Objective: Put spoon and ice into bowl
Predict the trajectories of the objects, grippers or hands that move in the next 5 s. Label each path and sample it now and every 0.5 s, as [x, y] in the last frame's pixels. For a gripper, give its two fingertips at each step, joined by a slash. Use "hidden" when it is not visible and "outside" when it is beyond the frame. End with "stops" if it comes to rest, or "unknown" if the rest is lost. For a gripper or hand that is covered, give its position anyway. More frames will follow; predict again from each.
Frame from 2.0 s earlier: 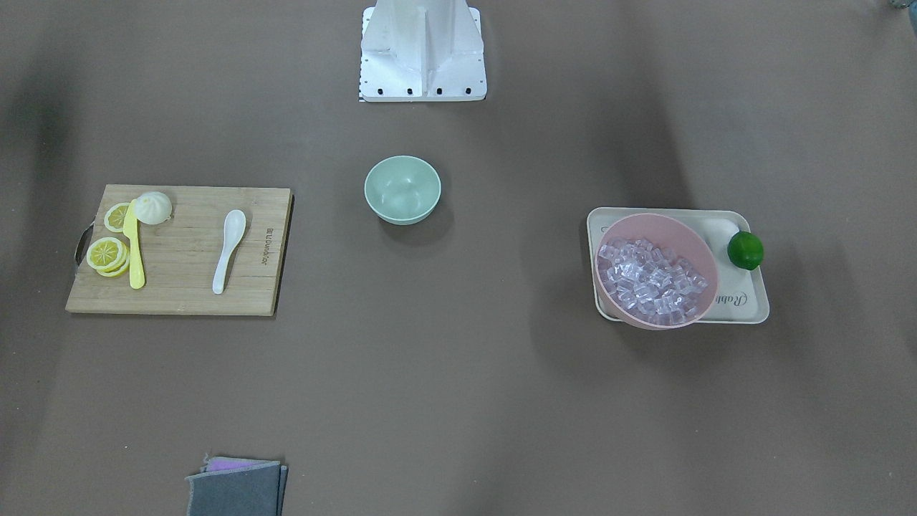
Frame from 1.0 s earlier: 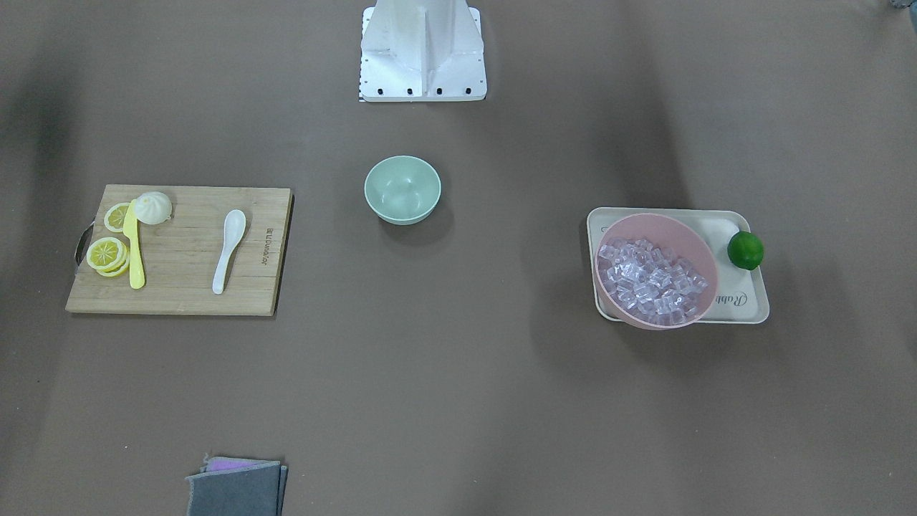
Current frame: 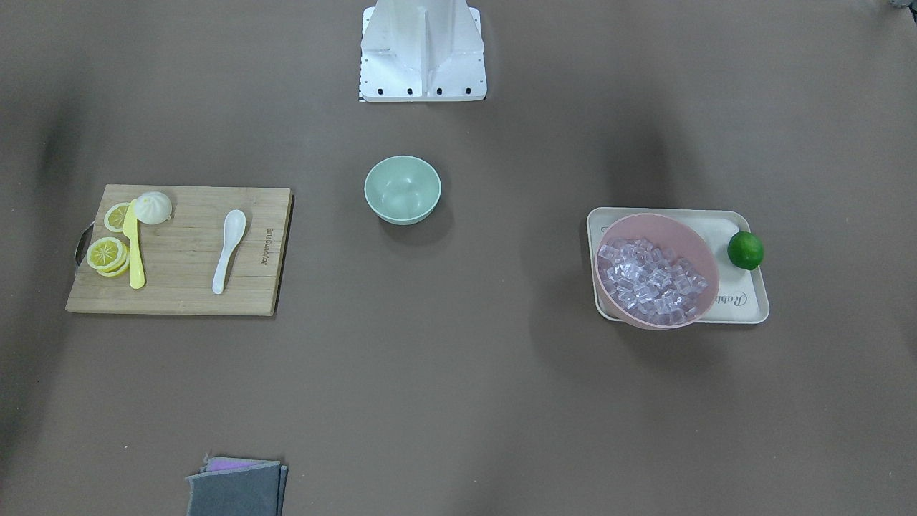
clear ice cube: [632, 269] [632, 269] [632, 269] [632, 269] [632, 269] [632, 269] [632, 269] [632, 269] [632, 269] [567, 244] [498, 217]
robot's left gripper: outside outside/[865, 202] [767, 266]/[714, 238] [703, 274]/[653, 249] [674, 283]/[630, 261] [654, 285]/[617, 267] [648, 283]/[618, 268] [643, 280]/[620, 269] [634, 276]/[621, 269] [613, 262]/[600, 256] [518, 232]/[506, 226]
robot's right gripper: outside [25, 220]/outside [126, 230]/[58, 245] [144, 231]/[78, 244] [145, 230]/[79, 244] stops

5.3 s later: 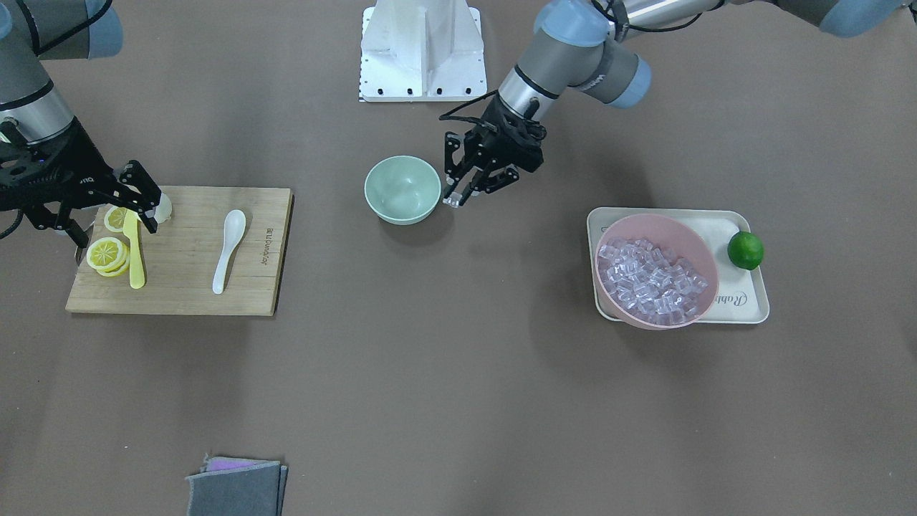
clear ice cube: [453, 199] [433, 196] [413, 192] stops
robot's left gripper: [457, 205]/[445, 199] [421, 184]/[410, 179] [423, 184]/[399, 174] [486, 188]/[438, 173] [558, 186]/[504, 173] [737, 223]/[676, 206] outside/[882, 213] outside/[904, 201] stops
robot's right gripper: [153, 231]/[88, 244] [158, 230]/[94, 244] [181, 228]/[119, 240] [194, 231]/[135, 238] [196, 232]/[137, 238] [206, 240]/[149, 243] [229, 254]/[174, 254] [238, 257]/[189, 258] [230, 262]/[203, 261] [234, 260]/[211, 259] [234, 259]/[223, 258]

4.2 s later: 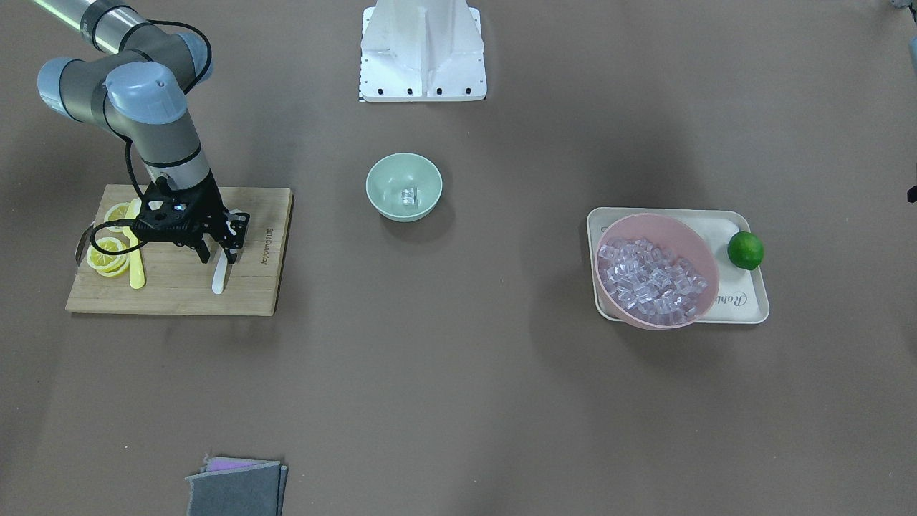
white spoon: [229, 247] [232, 245] [234, 244] [275, 227] [333, 202] [384, 183] [380, 201] [386, 201] stops
robot's left gripper: outside/[907, 200] outside/[908, 200] outside/[908, 200] outside/[907, 200] outside/[907, 200] outside/[907, 200] outside/[907, 200] outside/[908, 201] outside/[909, 199] outside outside
robot's right gripper: [232, 261]/[207, 260] [235, 259]/[214, 259] [237, 256]/[227, 255] [286, 225]/[276, 224] [358, 187]/[348, 184] [395, 190]/[386, 187] [386, 208]/[377, 205] [392, 214]/[362, 205] [366, 214]/[309, 203] [233, 230]/[163, 233] outside

